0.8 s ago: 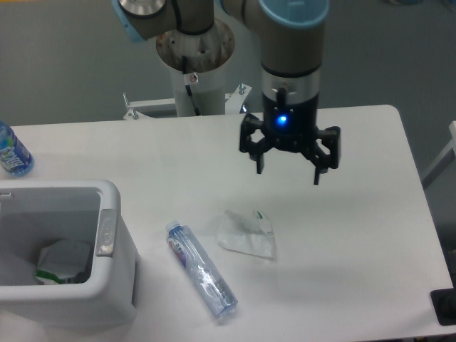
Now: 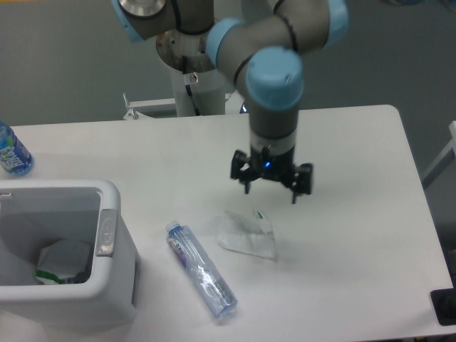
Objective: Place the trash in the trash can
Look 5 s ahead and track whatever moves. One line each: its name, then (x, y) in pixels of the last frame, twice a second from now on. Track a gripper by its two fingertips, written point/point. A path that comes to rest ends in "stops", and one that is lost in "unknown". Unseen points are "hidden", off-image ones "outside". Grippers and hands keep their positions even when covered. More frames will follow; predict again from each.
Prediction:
crumpled clear plastic wrapper: (247, 234) (247, 234) (247, 234) (247, 234) (241, 235) (242, 235) (248, 232) (207, 232) (72, 228) (57, 247) (72, 256)
gripper: (290, 200)/(248, 190) (255, 217)/(217, 215) (255, 209)/(219, 208) (259, 217)/(223, 220) (252, 219)/(231, 222) (247, 219)/(247, 219) (273, 220)/(273, 220) (232, 229)/(232, 229) (83, 231)/(83, 231) (68, 223)/(2, 206) (169, 242)/(108, 240)

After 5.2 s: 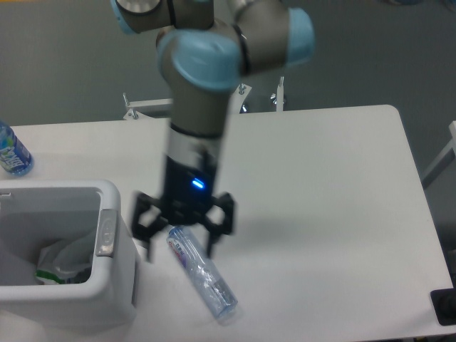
clear empty plastic bottle: (202, 271) (202, 271) (202, 271) (202, 271) (203, 271) (211, 271) (219, 270) (187, 259) (148, 251) (89, 249) (54, 271)
gripper: (214, 254)/(159, 258) (267, 280)/(225, 295) (245, 293)/(204, 306) (241, 292)/(202, 304) (235, 293)/(208, 302) (234, 294)/(209, 303) (254, 298)/(226, 308) (264, 298)/(225, 303) (159, 275)/(105, 271) (39, 279)/outside (70, 262)/outside

